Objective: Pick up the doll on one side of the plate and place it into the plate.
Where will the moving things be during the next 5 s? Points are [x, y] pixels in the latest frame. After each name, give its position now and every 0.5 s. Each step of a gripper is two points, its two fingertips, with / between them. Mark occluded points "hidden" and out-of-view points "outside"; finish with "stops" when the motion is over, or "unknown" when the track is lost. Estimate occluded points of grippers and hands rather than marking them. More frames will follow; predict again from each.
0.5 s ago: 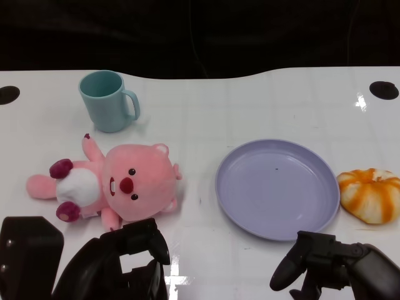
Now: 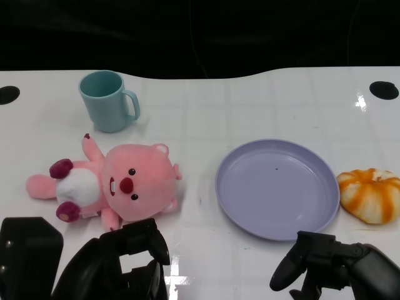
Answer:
pink plush doll: [112, 183] [112, 183] [112, 183] [112, 183] [112, 183] [112, 183] [112, 183] [114, 178] [114, 173] [115, 178] [124, 193]
left gripper: [164, 299]/[168, 264] [161, 277]/[164, 231] [157, 255]/[160, 197] [154, 232]/[156, 164] [126, 218]/[129, 136] [112, 211]/[114, 131] [107, 209]/[106, 143] [105, 204]/[106, 151] [103, 199]/[105, 156] [105, 203]/[106, 159] [118, 216]/[114, 169]
right gripper: [291, 292]/[273, 288] [290, 291]/[272, 287] [289, 290]/[271, 286] [288, 289]/[270, 285] [287, 288]/[269, 284] [286, 288]/[267, 285] [284, 290]/[266, 286] [285, 295]/[266, 291] [285, 299]/[266, 296] [286, 299]/[266, 297] [290, 293]/[272, 289]

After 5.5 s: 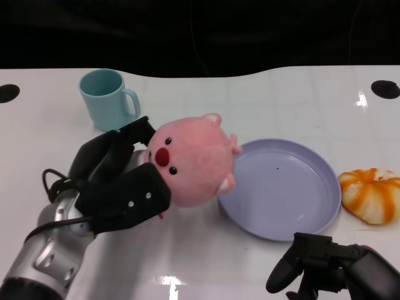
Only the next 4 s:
pink plush doll: [162, 169] [226, 138] [276, 139] [284, 162] [279, 167] [277, 170] stops
left gripper: [157, 193]/[154, 141] [218, 161]/[216, 109] [263, 160]/[265, 112] [265, 182]/[269, 132] [264, 187]/[270, 119] [264, 187]/[269, 109] [230, 201]/[241, 150] [191, 255]/[201, 213] [179, 297]/[184, 245]
right gripper: [288, 294]/[269, 291] [279, 293]/[260, 289] [275, 296]/[257, 293] [275, 297]/[256, 294] [279, 296]/[261, 292] [281, 297]/[263, 294] stops

